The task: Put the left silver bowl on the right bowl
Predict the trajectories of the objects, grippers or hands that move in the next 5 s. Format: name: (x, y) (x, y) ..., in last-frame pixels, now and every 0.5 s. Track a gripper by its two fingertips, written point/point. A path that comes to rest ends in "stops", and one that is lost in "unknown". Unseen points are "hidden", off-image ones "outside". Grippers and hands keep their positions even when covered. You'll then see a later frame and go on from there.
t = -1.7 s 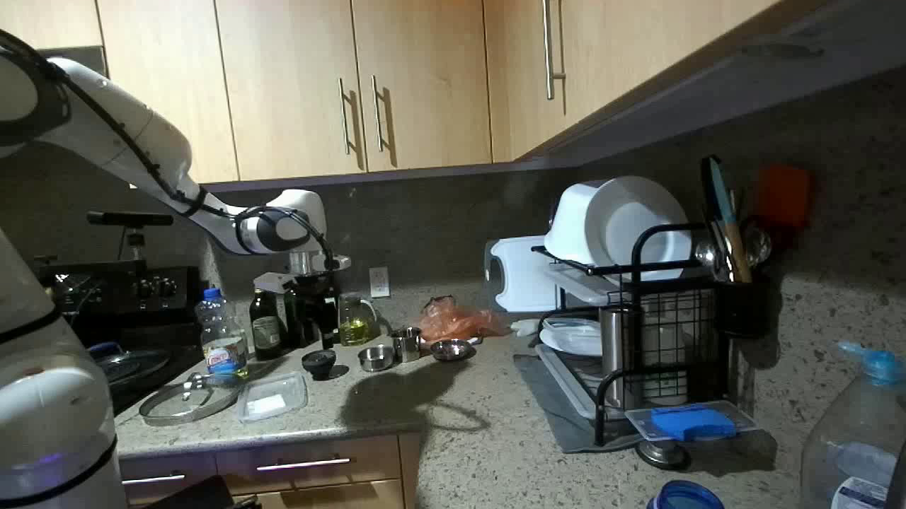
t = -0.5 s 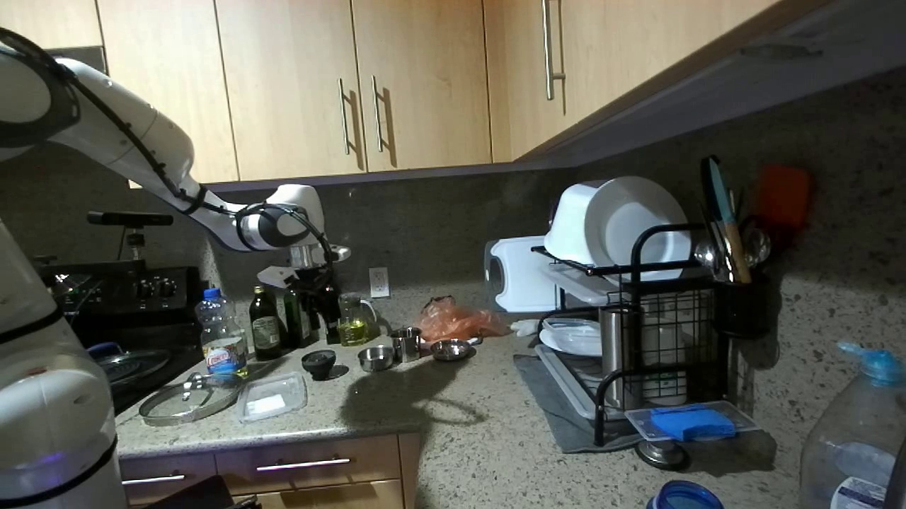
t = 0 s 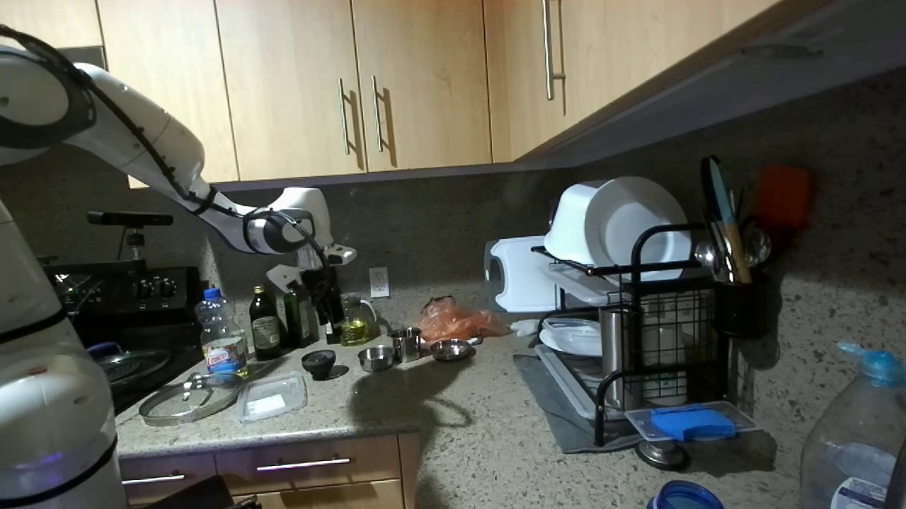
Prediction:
gripper: (339, 333)/(326, 322) (347, 327)/(335, 315) (348, 324)/(337, 312) (359, 320)/(348, 307) (374, 309)/(361, 302) (367, 307)/(354, 300) (367, 309)/(354, 302) (372, 322)/(360, 317) (392, 325)/(376, 321) (398, 319)/(380, 316) (390, 338)/(372, 335)

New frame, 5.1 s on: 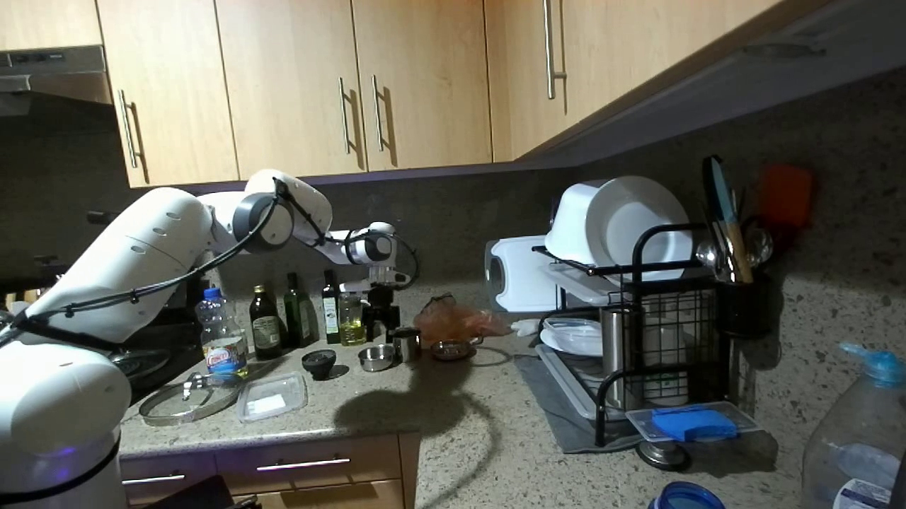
small deep silver bowl: (375, 358) (375, 358) (375, 358) (375, 358) (377, 357) (379, 356) (379, 356) (380, 354) (382, 345) (384, 336) (389, 327)
gripper: (389, 342)/(371, 340) (391, 354)/(373, 352) (394, 365)/(379, 363) (392, 355)/(388, 355) (392, 352)/(388, 351) (398, 350)/(383, 348) (399, 353)/(381, 351) (395, 359)/(384, 357) (391, 355)/(390, 355) (392, 340)/(391, 340) (397, 321)/(395, 321)

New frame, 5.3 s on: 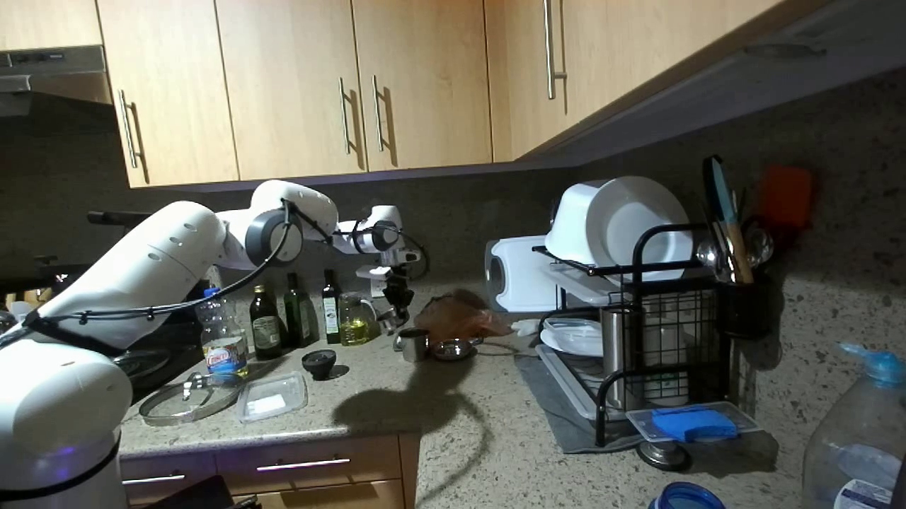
small deep silver bowl: (392, 321) (405, 314) (412, 315) (418, 324) (423, 331) (426, 334) (428, 332) (435, 330) (441, 334) (443, 335) (446, 340)
gripper: (403, 316)/(402, 316) (416, 315)/(415, 314) (422, 315)/(421, 314) (425, 328)/(424, 327) (428, 335)/(427, 334) (427, 336)/(427, 335) (429, 337)/(429, 336) (438, 333)/(438, 332) (442, 339)/(442, 338) stops

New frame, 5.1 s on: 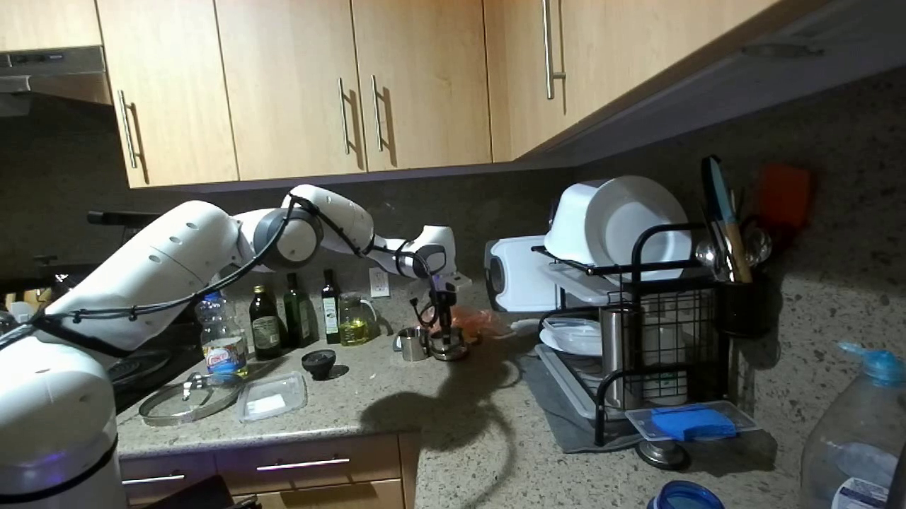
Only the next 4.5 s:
small deep silver bowl: (446, 341) (446, 344) (447, 347) (447, 351) (441, 356) (428, 362) stops
shallow silver bowl: (450, 349) (449, 351) (448, 352) (447, 354) (441, 360) (430, 367) stops
gripper: (448, 342)/(447, 341) (450, 349)/(450, 348) (453, 350)/(453, 349) (447, 356)/(447, 355) (440, 360)/(440, 359) (425, 366)/(425, 365) (424, 369)/(424, 368) (419, 380)/(422, 372) (417, 364)/(422, 351) (390, 351)/(395, 341)

